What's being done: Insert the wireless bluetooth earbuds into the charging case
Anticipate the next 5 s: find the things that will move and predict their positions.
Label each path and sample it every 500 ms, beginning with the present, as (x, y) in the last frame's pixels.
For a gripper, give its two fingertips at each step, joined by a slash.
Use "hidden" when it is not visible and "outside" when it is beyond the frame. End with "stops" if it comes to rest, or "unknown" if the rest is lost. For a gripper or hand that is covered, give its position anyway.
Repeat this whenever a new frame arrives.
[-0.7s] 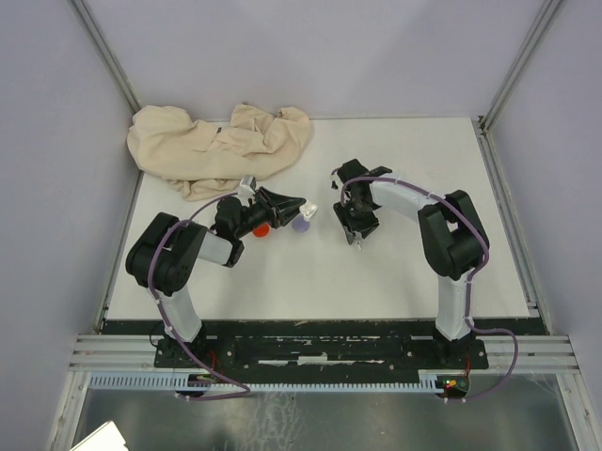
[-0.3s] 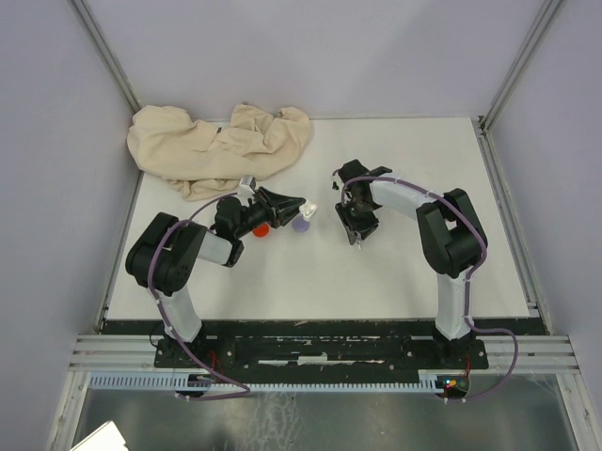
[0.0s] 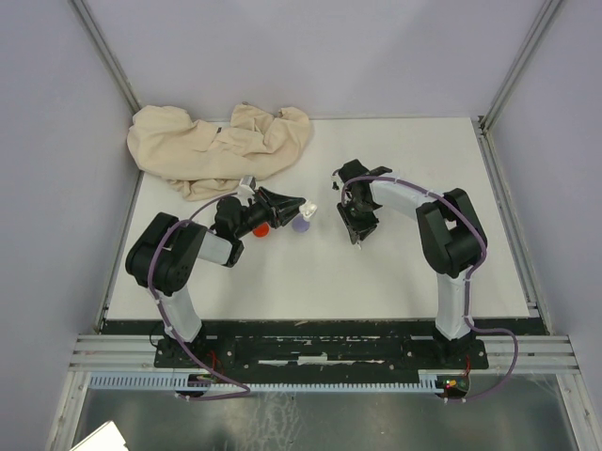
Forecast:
white charging case: (309, 210) (309, 210) (312, 210) (318, 207) (320, 205) (321, 204) (321, 203) (321, 204) (321, 203) (319, 199) (311, 193)
white earbud: (358, 244) (356, 231) hidden hidden hidden hidden hidden hidden hidden hidden hidden
robot's left gripper: (305, 205)/(305, 200) (305, 205)/(305, 200) (307, 205)/(306, 201) (315, 202)/(315, 198) (318, 199)/(318, 194) (320, 197)/(319, 193) (320, 196)/(319, 192) (320, 197)/(320, 193) (321, 196)/(320, 192) (319, 193)/(318, 189) (306, 186)/(305, 181)
robot's right gripper: (352, 242)/(360, 239) (355, 237)/(356, 237) (348, 187)/(350, 186) (330, 190)/(331, 188) (324, 192)/(326, 191) (323, 194)/(325, 193) (323, 195)/(325, 194) (325, 197)/(327, 195) (322, 199)/(333, 191) (328, 189)/(349, 175) (322, 208)/(349, 189)

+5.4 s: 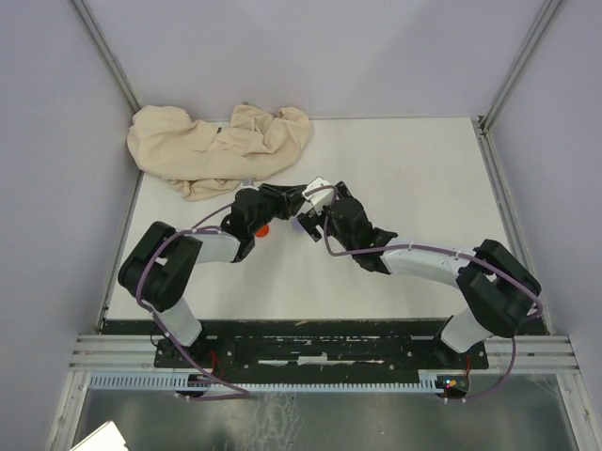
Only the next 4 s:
white charging case: hidden hidden hidden (313, 199) (304, 209) (288, 235) (286, 245) stops
robot's left gripper: (309, 191)/(308, 186) (312, 194)/(311, 189) (315, 196)/(314, 191) (315, 198)/(314, 193) (299, 207)/(301, 202) (281, 234)/(284, 230) (278, 244)/(281, 240) (271, 247)/(280, 239) (224, 239)/(242, 220)
robot's right gripper: (309, 217)/(334, 197) (311, 208)/(336, 188) (317, 203)/(341, 183) (329, 204)/(352, 183) (359, 200)/(391, 187) (352, 203)/(382, 191) (351, 204)/(382, 193) (348, 202)/(378, 192) (362, 193)/(394, 190)

